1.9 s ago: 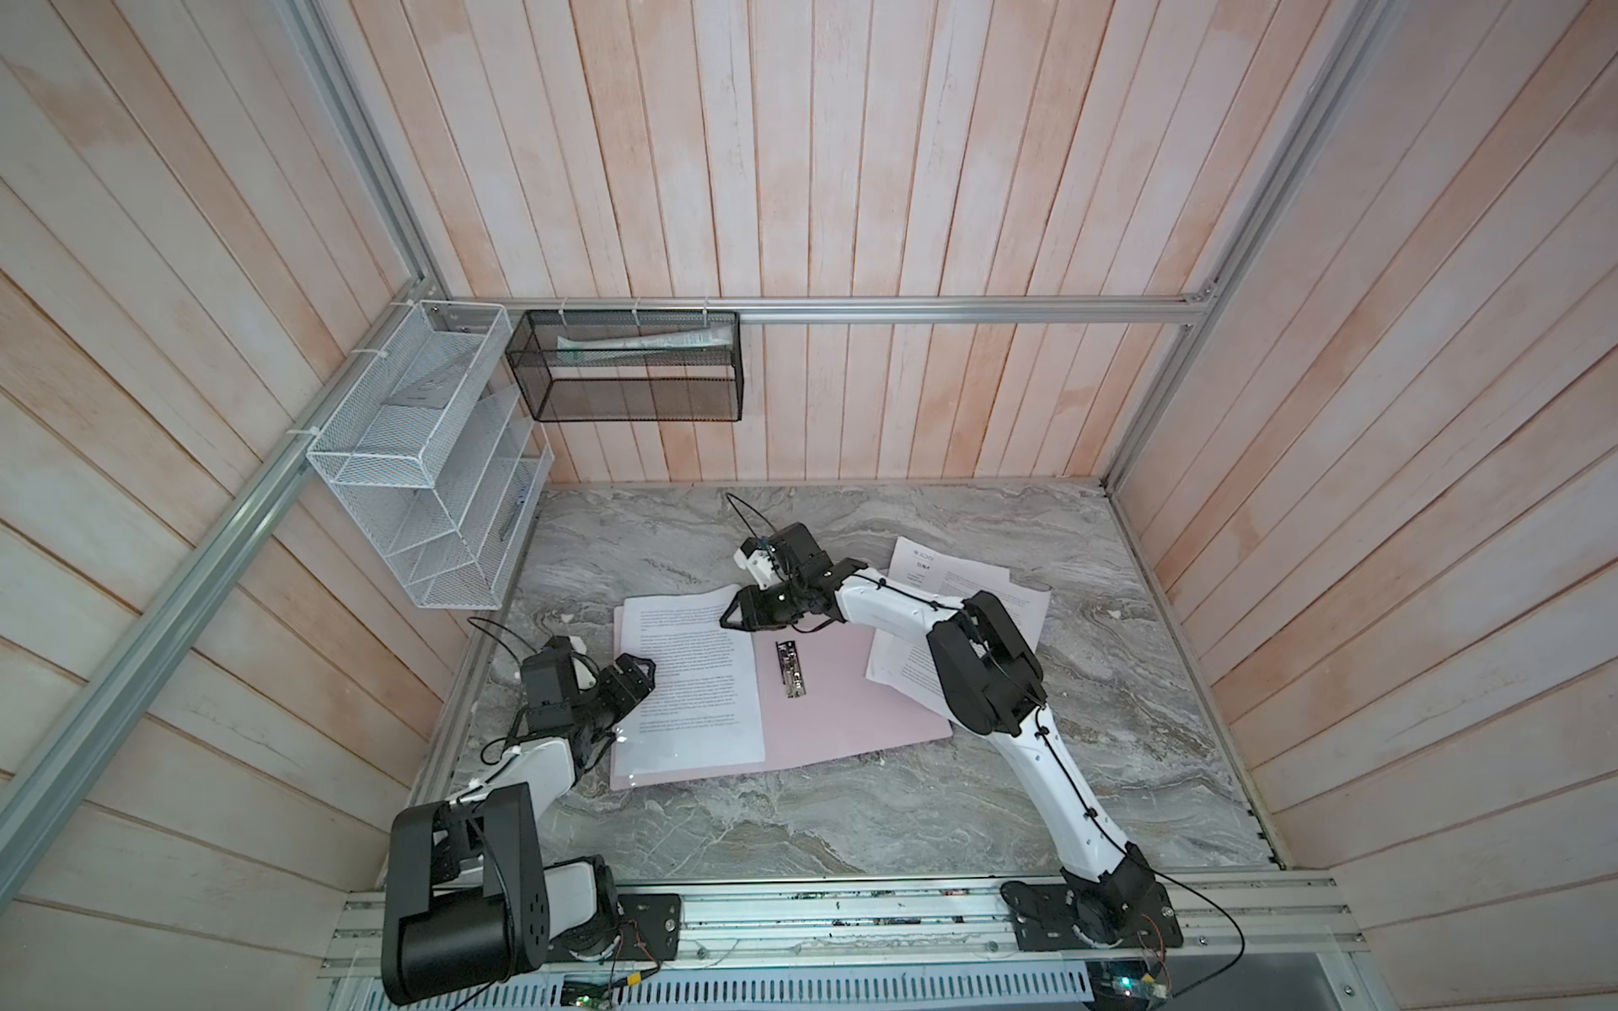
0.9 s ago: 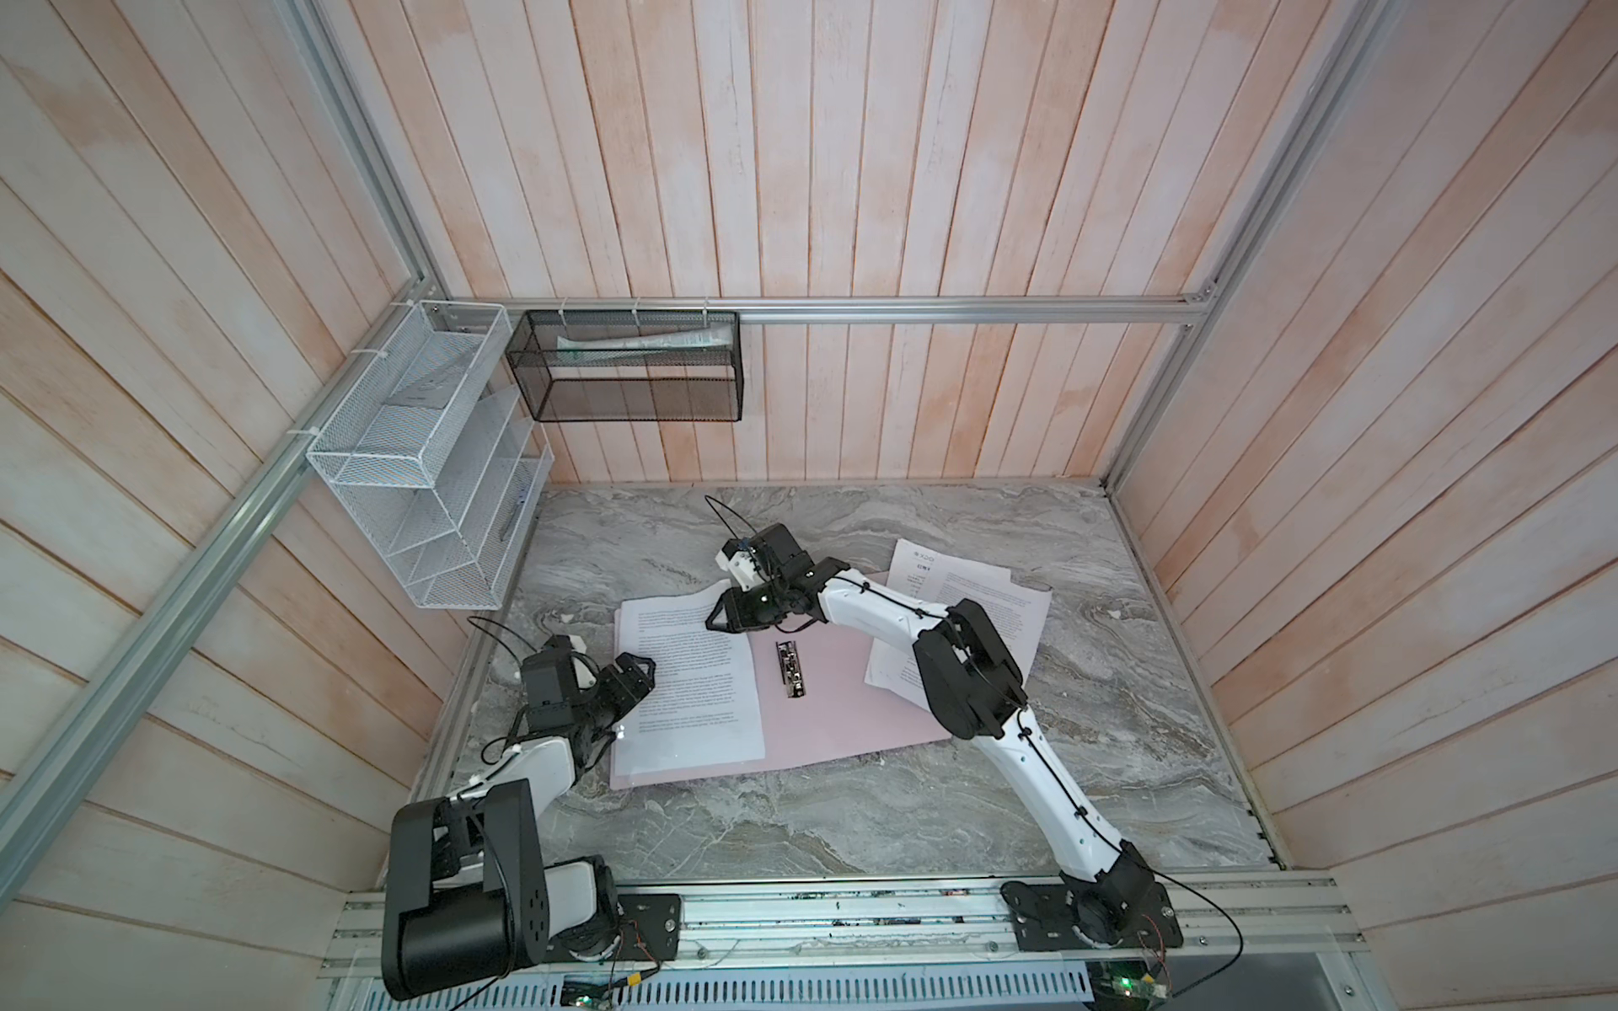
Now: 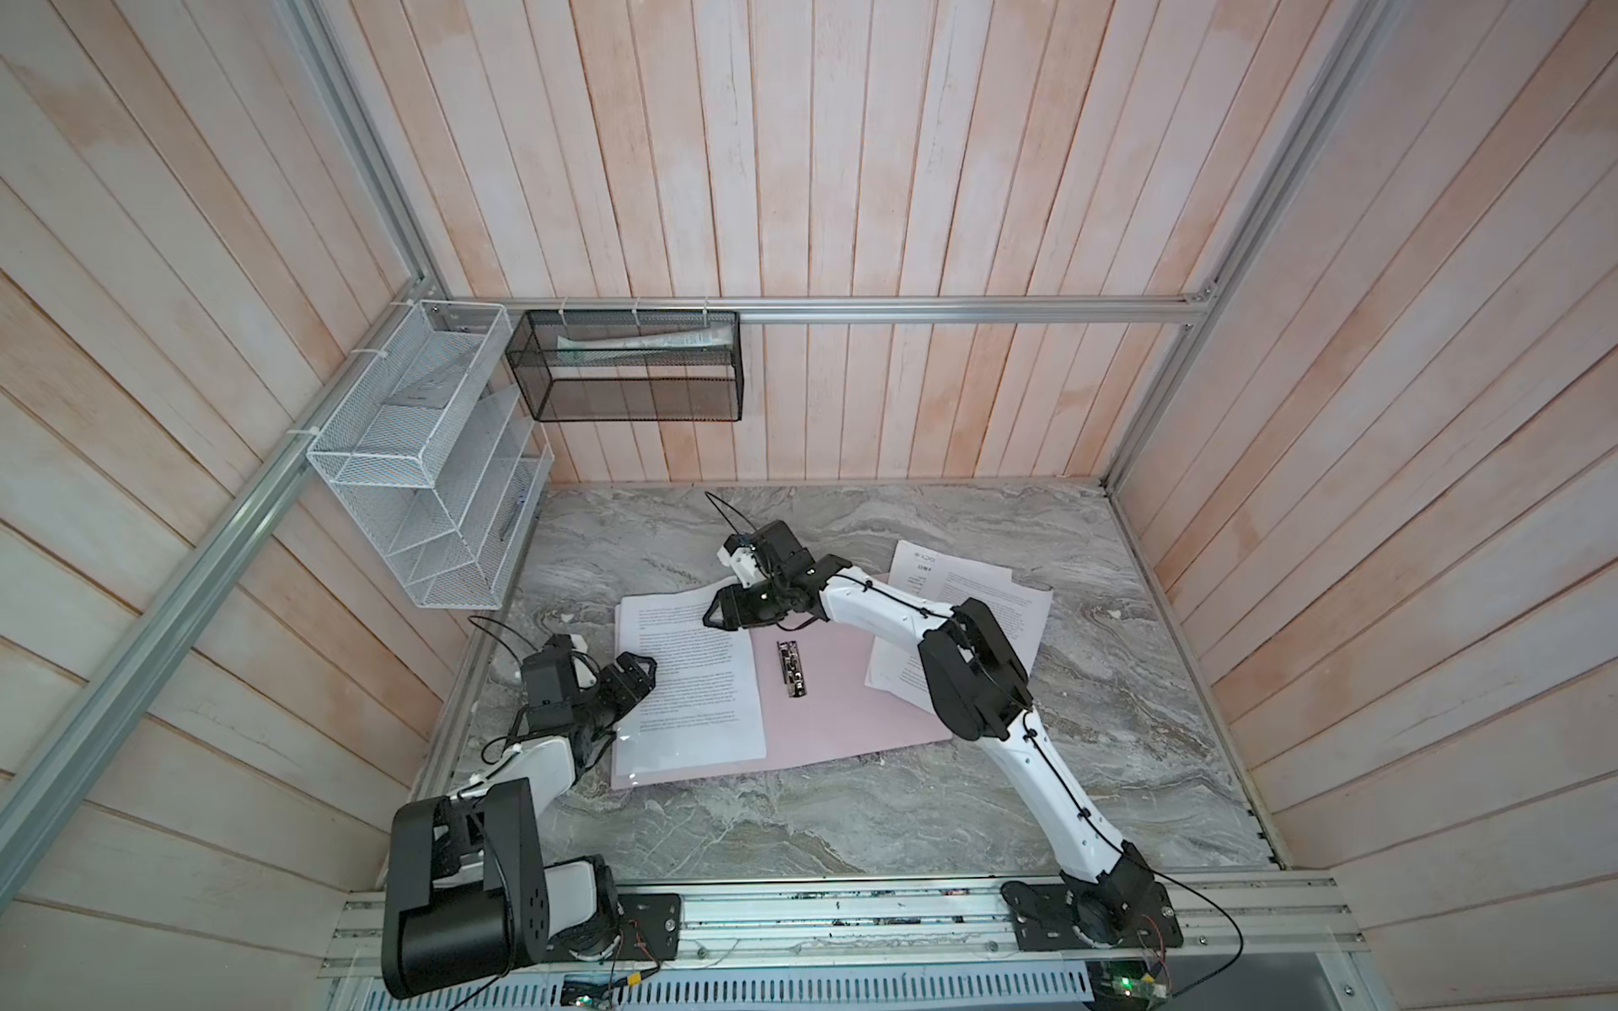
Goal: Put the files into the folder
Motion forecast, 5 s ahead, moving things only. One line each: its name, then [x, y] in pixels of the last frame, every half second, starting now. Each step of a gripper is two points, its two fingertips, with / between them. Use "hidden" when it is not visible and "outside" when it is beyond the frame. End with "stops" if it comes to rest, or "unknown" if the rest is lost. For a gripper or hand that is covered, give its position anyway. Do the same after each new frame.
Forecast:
robot's left gripper: [620, 695]/[654, 663] [623, 693]/[655, 664] [633, 686]/[647, 673] [639, 671]/[640, 670] stops
robot's right gripper: [704, 620]/[727, 617] [851, 597]/[873, 596] [833, 639]/[847, 639] [818, 635]/[832, 635] [805, 664]/[815, 663] [806, 670]/[813, 670] [807, 680]/[812, 680] stops

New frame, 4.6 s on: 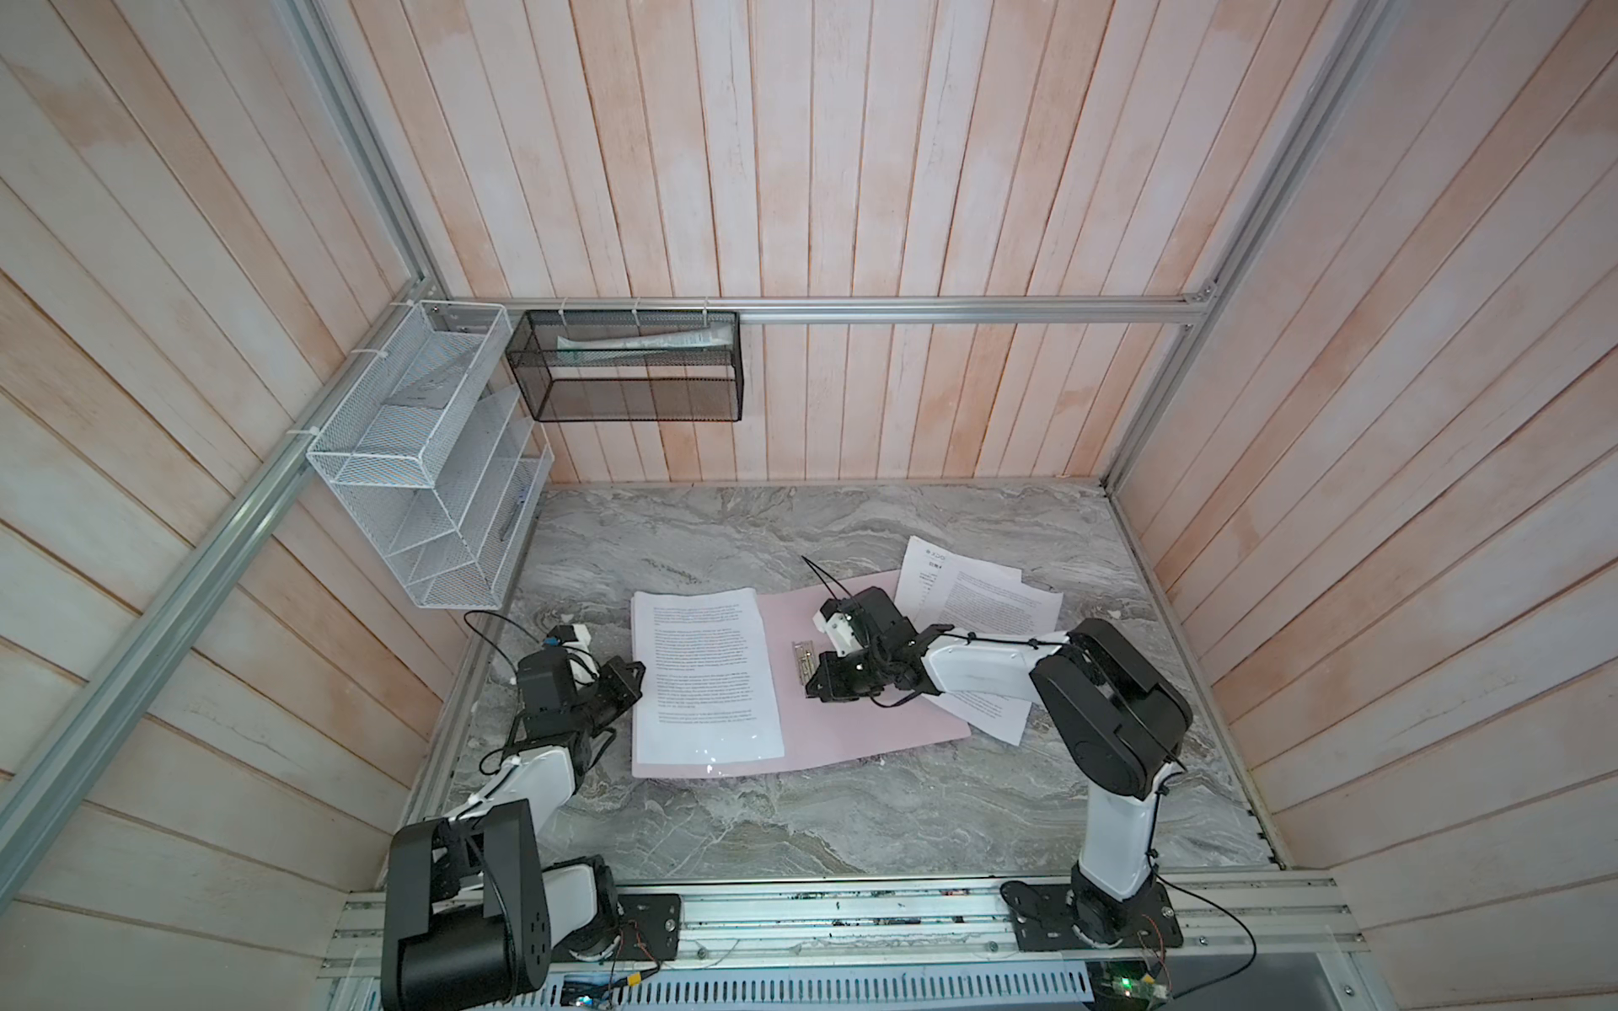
robot's right gripper: [807, 690]/[808, 690] [808, 693]/[808, 693] [813, 691]/[814, 691] [819, 686]/[819, 686] [812, 674]/[819, 675] [823, 639]/[823, 639] [827, 698]/[827, 698] [799, 644]/[799, 644] [793, 654]/[803, 657] [785, 692]/[798, 695] [772, 694]/[784, 698]

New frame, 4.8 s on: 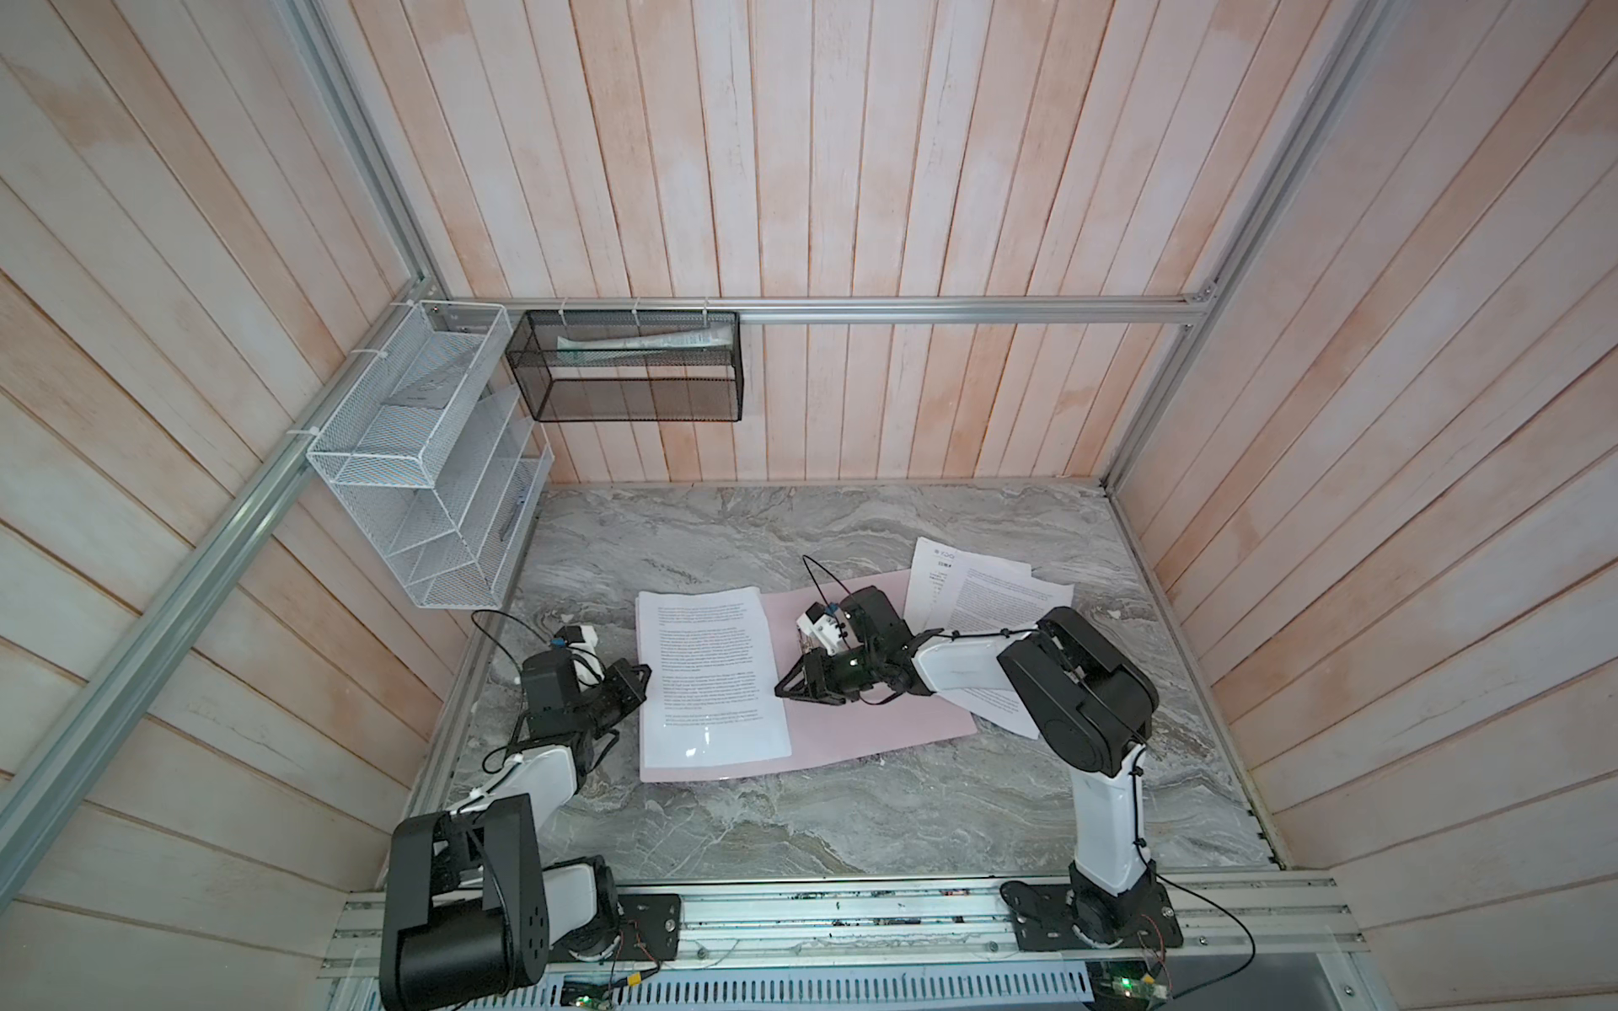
robot's left gripper: [648, 670]/[649, 670] [648, 670]/[649, 670] [648, 670]/[649, 670] [647, 671]/[649, 670] [634, 681]/[655, 665] [635, 681]/[655, 665] [635, 683]/[656, 666] [611, 680]/[638, 659] [596, 690]/[625, 662] [603, 677]/[632, 648] [619, 660]/[647, 629]
robot's right gripper: [776, 692]/[789, 695] [768, 695]/[779, 700] [774, 705]/[774, 705] [771, 722]/[771, 722] [773, 731]/[773, 731] [775, 741]/[775, 741] [782, 692]/[802, 693] [709, 555]/[727, 548] [733, 593]/[749, 590] [754, 572]/[770, 568] [758, 587]/[776, 585]

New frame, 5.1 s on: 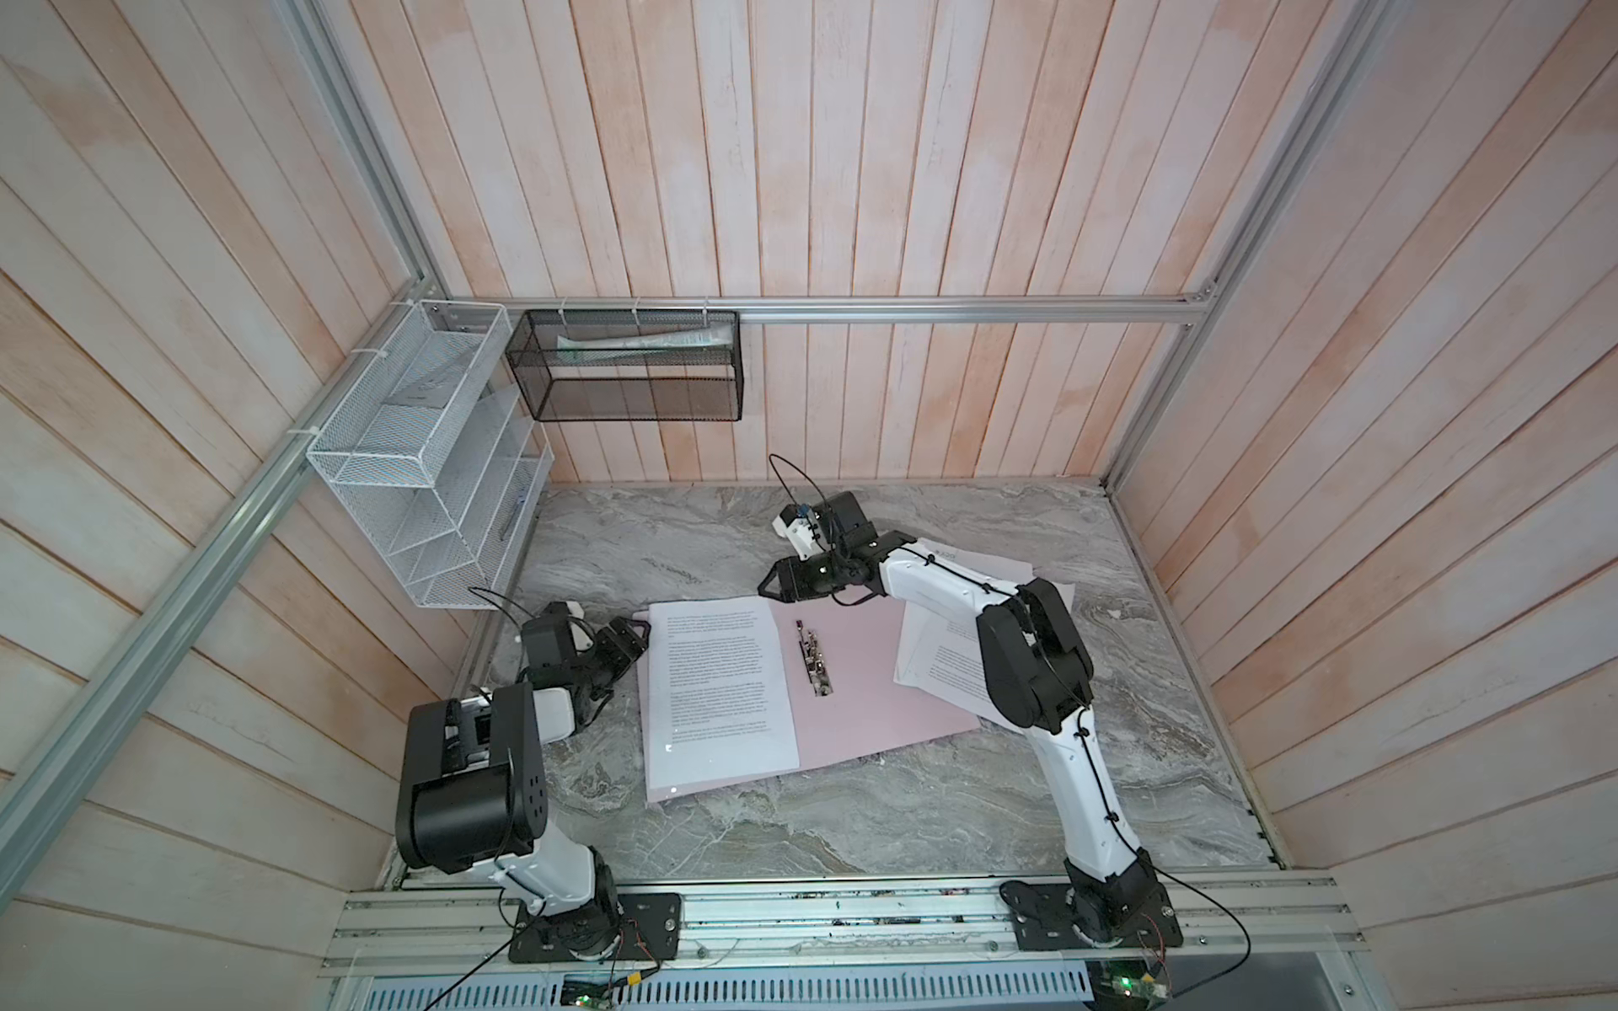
robot's left gripper: [622, 656]/[648, 625] [630, 650]/[654, 621] [631, 648]/[655, 619] [631, 648]/[656, 618] [633, 647]/[659, 618] [634, 647]/[660, 618] [613, 628]/[644, 598] [684, 632]/[724, 614] [697, 654]/[736, 634] stops
robot's right gripper: [758, 592]/[776, 589] [748, 619]/[766, 616] [729, 628]/[747, 625] [721, 635]/[739, 630] [707, 636]/[722, 631] [715, 634]/[749, 621] [810, 615]/[844, 602] [844, 689]/[864, 686] [815, 656]/[835, 654] [802, 653]/[815, 654] [791, 652]/[800, 656]

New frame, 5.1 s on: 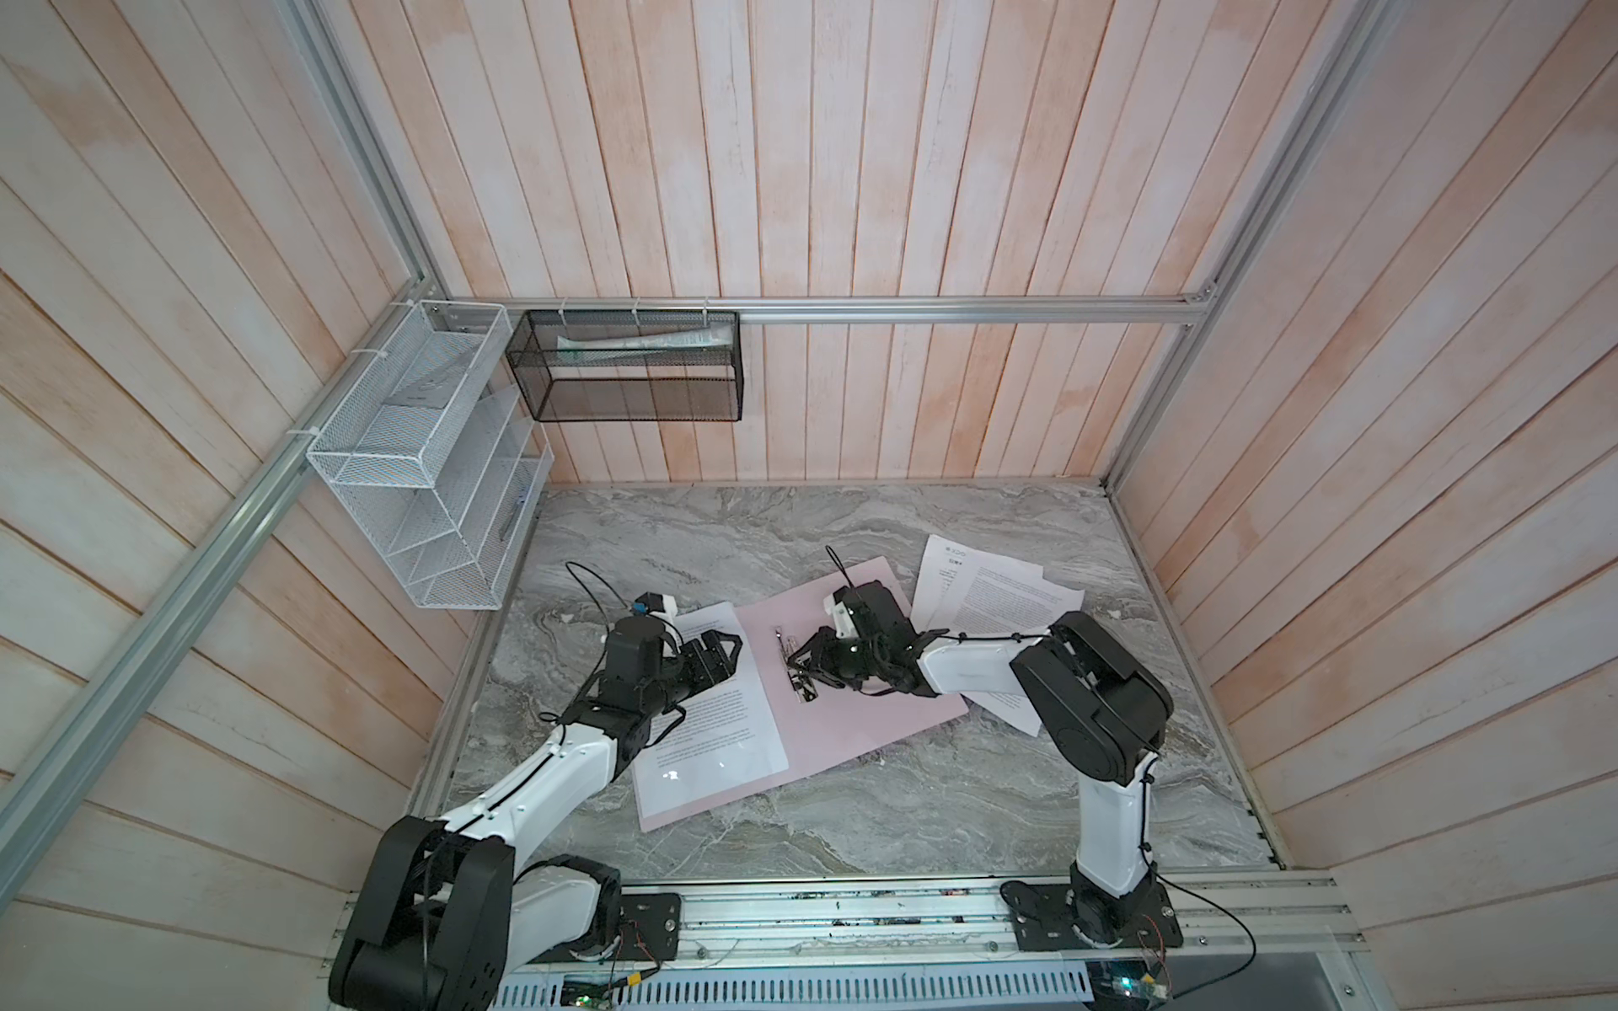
robot's left gripper: [702, 660]/[740, 641] [724, 672]/[763, 655] [725, 719]/[778, 709] [722, 833]/[783, 829] [721, 840]/[779, 830] [716, 809]/[770, 791] [704, 787]/[757, 770] [798, 717]/[854, 717] [893, 598]/[938, 606] [934, 606]/[972, 611] [931, 619]/[965, 621]
robot's right gripper: [789, 662]/[798, 667] [799, 649]/[810, 658] [888, 612]/[903, 620] [898, 618]/[913, 625] [901, 618]/[917, 625] [909, 616]/[925, 623] [946, 621]/[963, 629] [1087, 615]/[1106, 634] [1083, 617]/[1092, 633] [1070, 613]/[1076, 625] [1060, 615]/[1065, 624]

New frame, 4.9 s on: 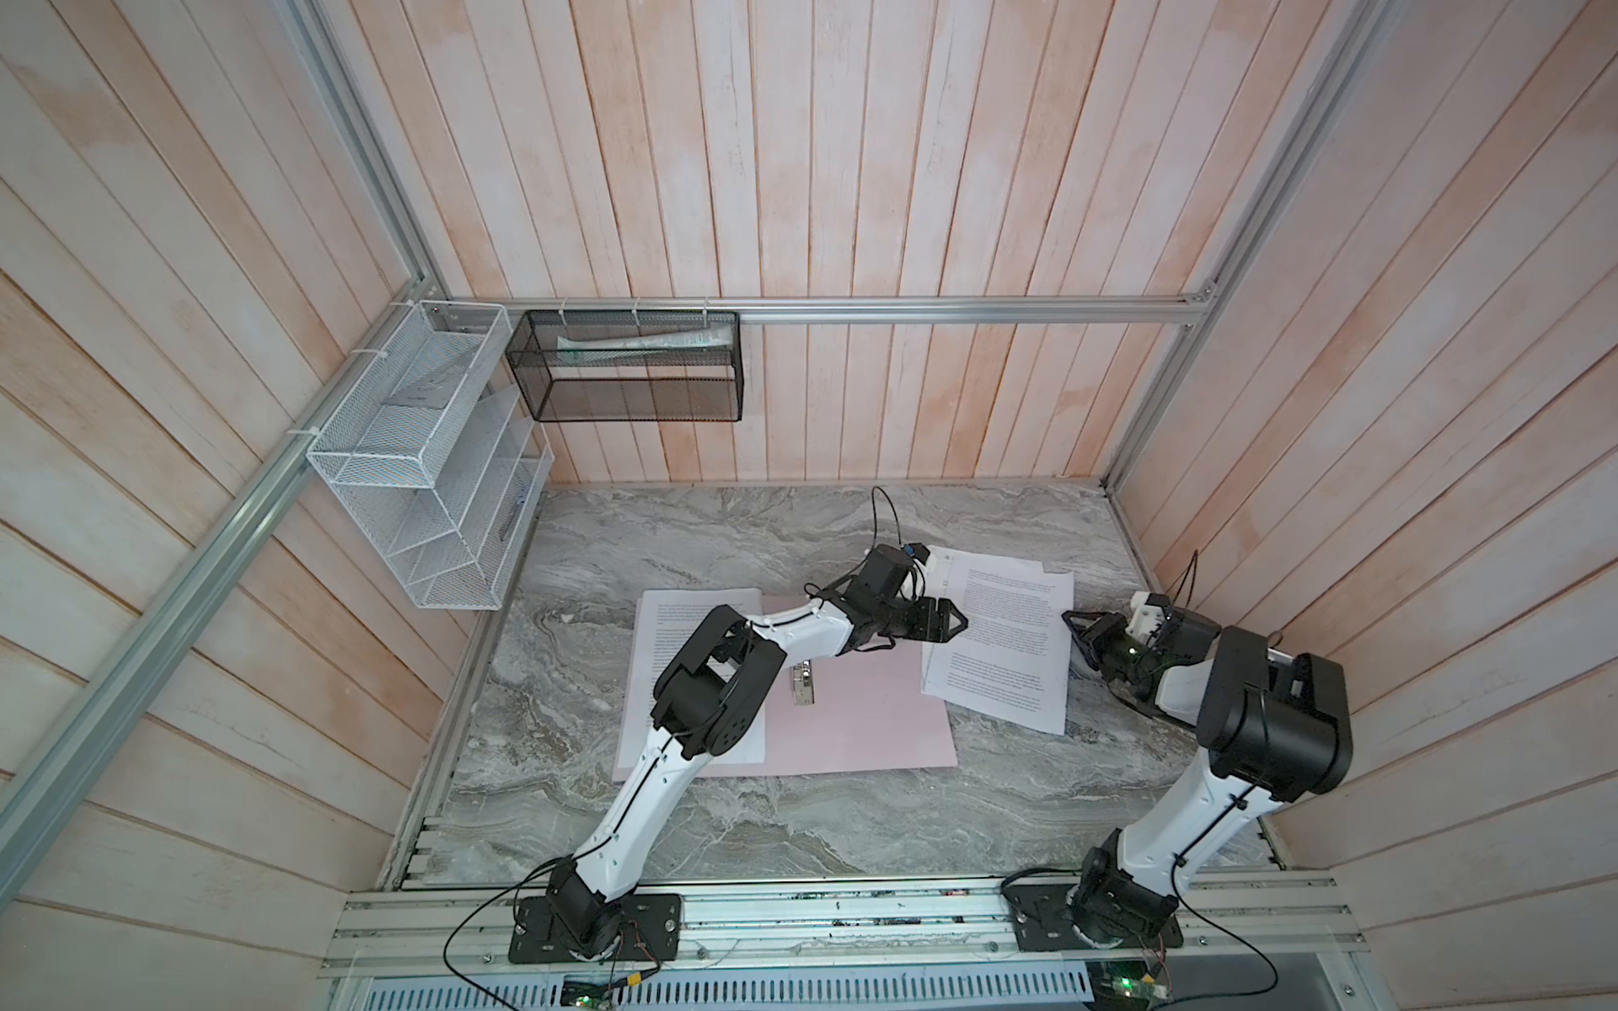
printed paper sheet: [1006, 647] [994, 645] [987, 637] [981, 620] [929, 602] [874, 601] [847, 635] [854, 672] stops
robot's left gripper: [932, 620]/[967, 622] [933, 616]/[964, 617] [927, 612]/[957, 612] [909, 580]/[943, 578] [830, 569]/[870, 568] [739, 612]/[783, 606] [719, 648]/[762, 638] stops
robot's right gripper: [1065, 615]/[1069, 625] [1040, 615]/[1044, 624] [1031, 627]/[1031, 627] [1026, 595]/[1026, 595] [934, 567]/[934, 567] [884, 575]/[884, 575] [875, 588]/[875, 588] [880, 632]/[880, 632] [897, 645]/[897, 645] [911, 641]/[911, 641] [896, 636]/[896, 636]

